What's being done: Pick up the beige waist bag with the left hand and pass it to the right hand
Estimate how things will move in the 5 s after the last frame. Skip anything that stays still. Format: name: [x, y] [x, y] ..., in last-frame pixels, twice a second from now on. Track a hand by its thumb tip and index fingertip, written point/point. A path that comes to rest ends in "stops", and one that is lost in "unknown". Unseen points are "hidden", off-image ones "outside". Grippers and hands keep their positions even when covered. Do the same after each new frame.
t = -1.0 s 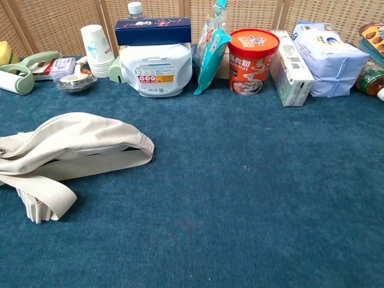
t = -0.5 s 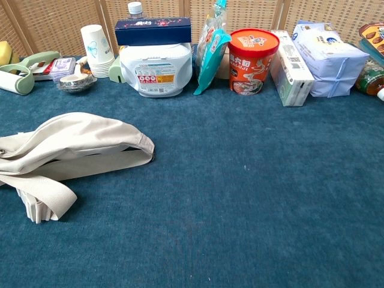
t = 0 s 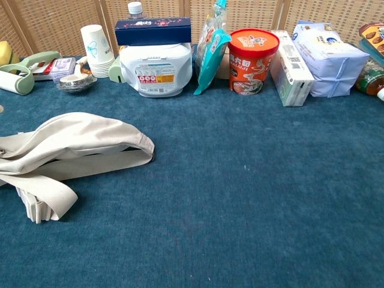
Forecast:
beige waist bag: [67, 151] [67, 151] [66, 153] [92, 125] [149, 111] [222, 113] [271, 113] [291, 109] [300, 113] [305, 111] [312, 100]
left hand: [0, 159]/[1, 109] [0, 165]/[22, 120] [0, 165]/[5, 131] [8, 125]/[25, 91] [64, 104]/[83, 70] [142, 106]/[157, 71] [193, 108]/[203, 72] [215, 107]/[220, 71] [225, 106]/[229, 71] [219, 108]/[231, 61] [163, 84]/[188, 27]
right hand: outside outside outside outside outside [377, 143]/[345, 47] [371, 151]/[335, 53] [346, 153]/[312, 53] [333, 133]/[311, 65] [338, 114]/[324, 67] [356, 101]/[339, 54]

